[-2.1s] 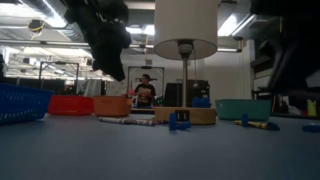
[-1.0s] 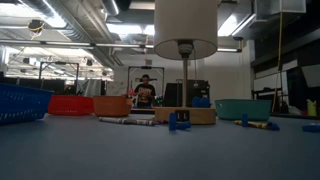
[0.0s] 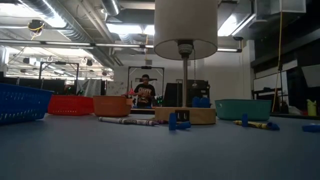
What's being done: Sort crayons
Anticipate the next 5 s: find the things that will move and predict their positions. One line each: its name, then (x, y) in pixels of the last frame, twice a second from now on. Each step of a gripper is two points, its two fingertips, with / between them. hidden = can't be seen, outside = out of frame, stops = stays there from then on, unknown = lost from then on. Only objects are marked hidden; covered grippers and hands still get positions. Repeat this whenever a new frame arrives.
dark red crayon: hidden hidden hidden hidden (154, 26) (142, 46) (119, 73) hidden hidden hidden hidden
robot's left gripper: outside outside outside outside (161, 28)/(161, 27) (146, 51)/(146, 51) (120, 77)/(121, 77) (116, 80)/(116, 81) stops
robot's right gripper: outside outside outside outside (228, 22)/(214, 37) (277, 66)/(260, 78) (277, 64)/(260, 77) (292, 65)/(272, 79) outside outside outside

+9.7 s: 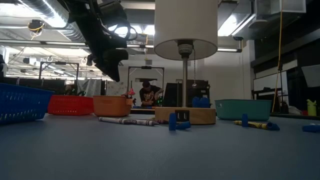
yellow-green crayon: hidden hidden hidden hidden hidden hidden (247, 70) (188, 38) (142, 15) (140, 13) (137, 12)
robot's left gripper: (116, 80)/(119, 80) (118, 79)/(120, 80) (118, 79)/(120, 79) (118, 78)/(121, 79) (124, 77)/(125, 75) (110, 44)/(105, 35) (115, 10)/outside (125, 10)/outside (127, 15)/(128, 2) (124, 12)/outside (124, 11)/outside
robot's right gripper: outside outside outside outside outside outside (250, 76)/(248, 75) (167, 25)/(167, 24) (139, 17)/(139, 16) (133, 13)/(132, 13) (132, 14)/(132, 13)

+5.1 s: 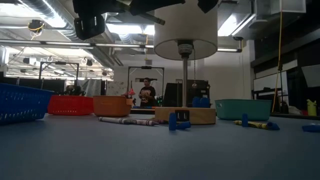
yellow-green crayon: (137, 12) (127, 31) (117, 50) (107, 69) (107, 78) (91, 82) (87, 83) (84, 84) (82, 87) stops
robot's left gripper: (124, 10)/outside (124, 8)/(124, 6) (123, 9)/(123, 7) (91, 66)/(92, 65) (94, 77)/(95, 77) (84, 79)/(84, 80) (81, 81)/(81, 81) (78, 81)/(78, 82) (76, 84)/(76, 84) stops
robot's right gripper: (132, 14)/(132, 13) (133, 13)/(133, 13) (129, 14)/(128, 10) (129, 13)/(127, 12) (173, 47)/(165, 50) (197, 61)/(185, 63) (222, 72)/(208, 74) (304, 81)/(271, 80) outside/(310, 76) outside outside

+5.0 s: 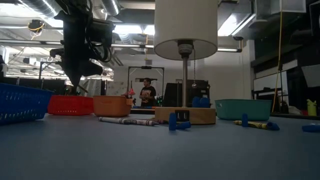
yellow-green crayon: hidden hidden hidden hidden hidden hidden hidden (317, 115) (278, 49) hidden hidden
robot's left gripper: (75, 85)/(75, 85) (73, 86)/(76, 88) (79, 86)/(83, 88) (80, 86)/(84, 88) (80, 86)/(84, 88) (80, 86)/(84, 88) (86, 87)/(89, 88) (99, 81)/(101, 80) (126, 21)/(124, 12) outside outside
robot's right gripper: outside outside outside outside outside outside outside outside (287, 64)/(286, 65) (226, 13)/(225, 14) outside

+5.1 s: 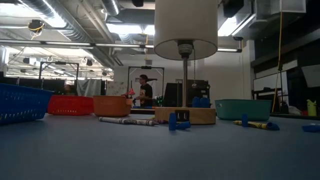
yellow-green crayon: hidden hidden hidden hidden hidden hidden hidden (75, 71) (76, 90) hidden hidden
robot's left gripper: outside outside outside outside outside (130, 19)/(130, 19) (83, 57)/(83, 57) (80, 63)/(80, 63) (77, 67)/(81, 68) (110, 58)/(110, 56) (113, 91)/(111, 92)
robot's right gripper: outside outside outside outside (210, 25)/(203, 37) (245, 70)/(235, 80) stops

